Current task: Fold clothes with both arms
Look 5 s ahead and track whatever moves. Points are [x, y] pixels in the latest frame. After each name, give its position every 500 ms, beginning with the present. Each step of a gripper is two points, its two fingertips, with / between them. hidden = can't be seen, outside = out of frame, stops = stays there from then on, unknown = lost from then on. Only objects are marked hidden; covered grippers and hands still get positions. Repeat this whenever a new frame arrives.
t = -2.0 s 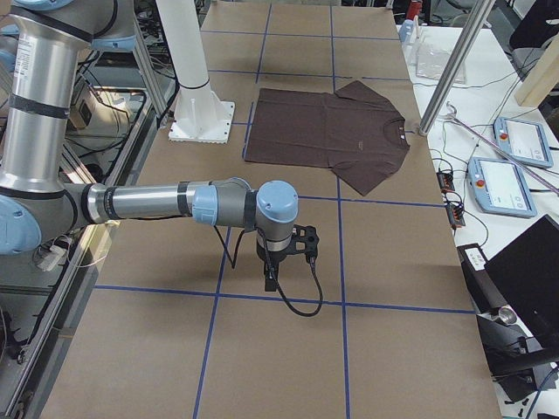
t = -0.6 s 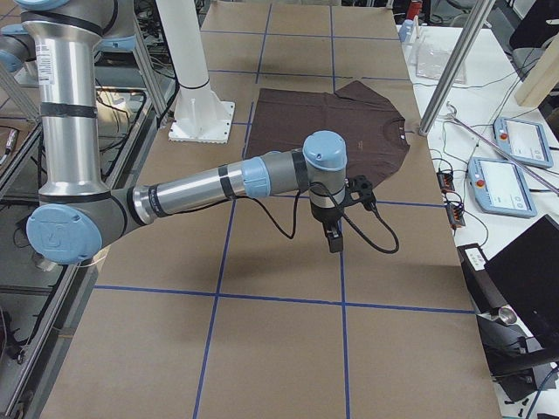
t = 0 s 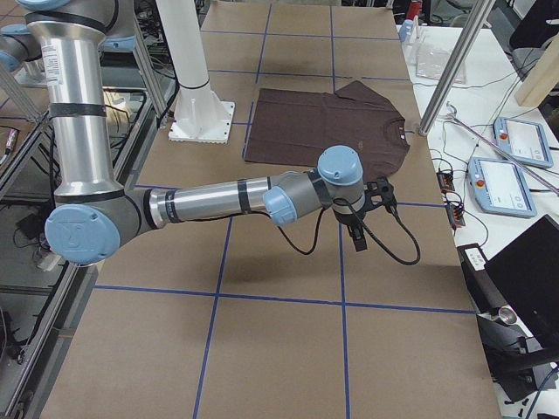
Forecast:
robot's left gripper: outside outside/[339, 5] stops
robot's right gripper: [350, 216]/[360, 244] [380, 176]/[384, 202] [382, 165]/[382, 185] [374, 174]/[374, 190] [369, 181]/[369, 194] [365, 183]/[365, 196] [365, 186]/[365, 192] [369, 173]/[369, 174] [368, 152]/[368, 152] [366, 139]/[365, 140] [367, 132]/[368, 143]

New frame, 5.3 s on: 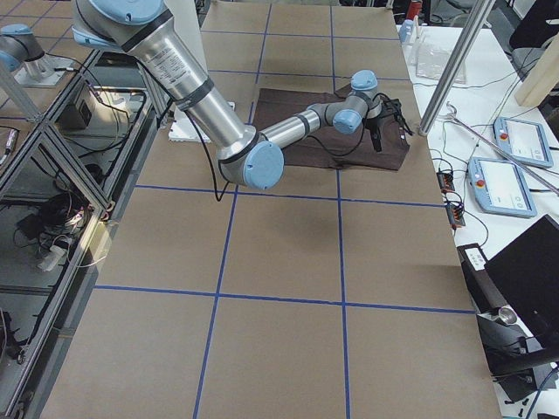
robot's left gripper: [351, 0]/[342, 6] [353, 21]/[346, 26] [352, 46]/[352, 51] [355, 69]/[356, 75] [356, 75]/[356, 81] [357, 79]/[357, 85] [356, 80]/[357, 86] [357, 83]/[357, 86] [358, 85]/[358, 85] [360, 92]/[360, 92] [359, 101]/[359, 101]
robot's right gripper: [376, 134]/[378, 151] [384, 158]/[390, 180] [378, 181]/[386, 204] [372, 186]/[379, 209] stops

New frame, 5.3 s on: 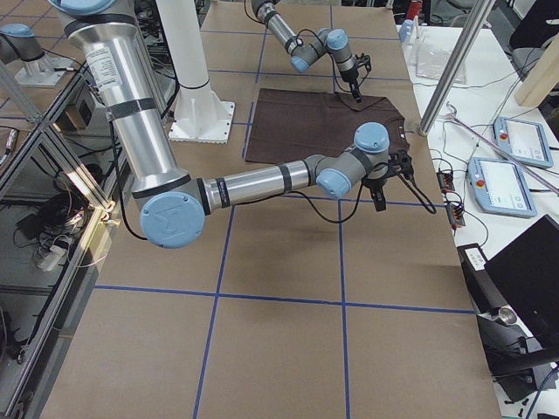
robot's left gripper: [358, 97]/[359, 103] [346, 84]/[346, 93] [315, 84]/[312, 92] [279, 81]/[277, 88] [267, 86]/[266, 91] [264, 88]/[264, 92] [263, 90]/[262, 93] stops
robot's right gripper: [371, 184]/[378, 207] [350, 150]/[352, 171] [295, 126]/[291, 144] [271, 123]/[266, 141] [266, 125]/[262, 143] [266, 125]/[262, 143] [266, 125]/[262, 144] [266, 126]/[262, 145] [264, 131]/[259, 148] [256, 145]/[253, 158] [255, 154]/[252, 162]

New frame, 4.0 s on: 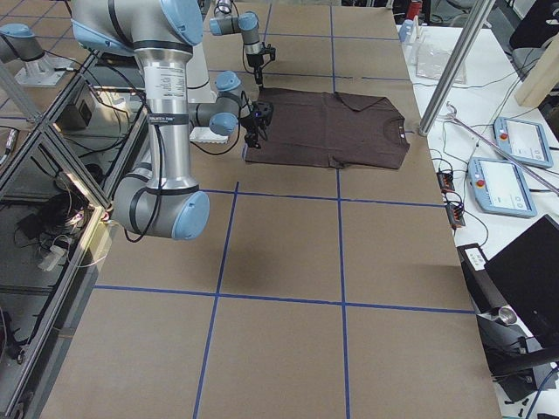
dark brown T-shirt: [326, 130] [326, 130] [326, 130] [326, 130] [326, 130] [326, 129] [327, 128] [314, 124] [308, 121] [316, 124] [322, 124]
robot's left gripper: [262, 92]/[262, 92] [261, 92]/[261, 92] [261, 92]/[261, 93] [261, 92]/[261, 93] [261, 93]/[261, 93] [261, 93]/[261, 93] [261, 92]/[261, 92] [251, 69]/[251, 69] [255, 52]/[255, 52] [285, 48]/[285, 48] [313, 53]/[313, 53]
robot's right gripper: [264, 130]/[259, 148] [257, 145]/[253, 158] [255, 154]/[252, 162] [254, 154]/[251, 162] [252, 156]/[249, 164] [251, 159]/[250, 162] [251, 155]/[250, 156] [243, 131]/[243, 131] [241, 119]/[241, 120] [278, 119]/[278, 120] [311, 119]/[311, 119]

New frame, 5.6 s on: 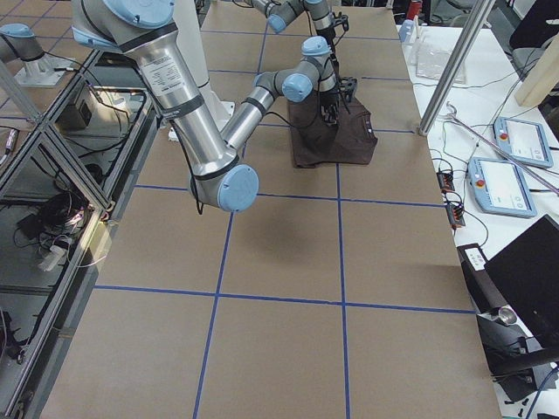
dark brown T-shirt: [329, 123] [331, 124] [333, 126] [334, 127] [335, 127] [335, 127] [335, 127] [335, 127] [334, 125] [334, 123] [342, 113]
robot's left gripper: [335, 66]/[335, 66] [347, 81]/[347, 81] [350, 88]/[350, 88] [347, 81]/[346, 87] [319, 76]/[317, 83] [299, 88]/[299, 92] [297, 91]/[297, 92] [297, 91]/[297, 92] [297, 92]/[297, 92] [307, 84]/[307, 84] [341, 69]/[341, 69]
robot's right gripper: [336, 127]/[336, 127] [360, 144]/[360, 145] [365, 153]/[365, 154] [364, 143]/[362, 153] [360, 135]/[357, 153] stops

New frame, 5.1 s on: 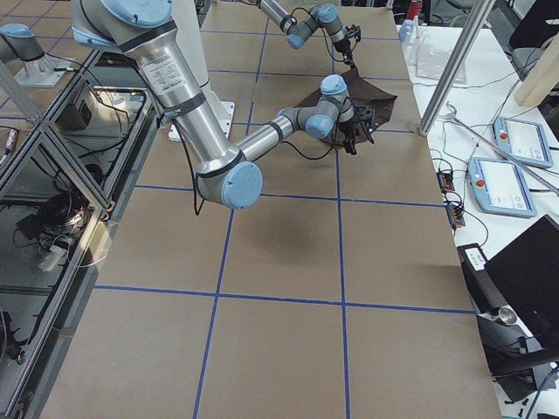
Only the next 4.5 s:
dark brown T-shirt: [345, 110] [350, 108] [355, 107] [360, 106] stops
robot's left gripper: [352, 69]/[352, 69] [379, 68]/[379, 68] [373, 59]/[372, 67] [368, 56]/[366, 66] stops
robot's right gripper: [357, 136]/[354, 154] [353, 132]/[350, 150] [348, 122]/[344, 139] [360, 118]/[356, 130] [361, 125]/[358, 134] [358, 129]/[356, 138] [357, 131]/[355, 139] [356, 130]/[354, 137] [354, 132]/[354, 133] [353, 125]/[353, 126]

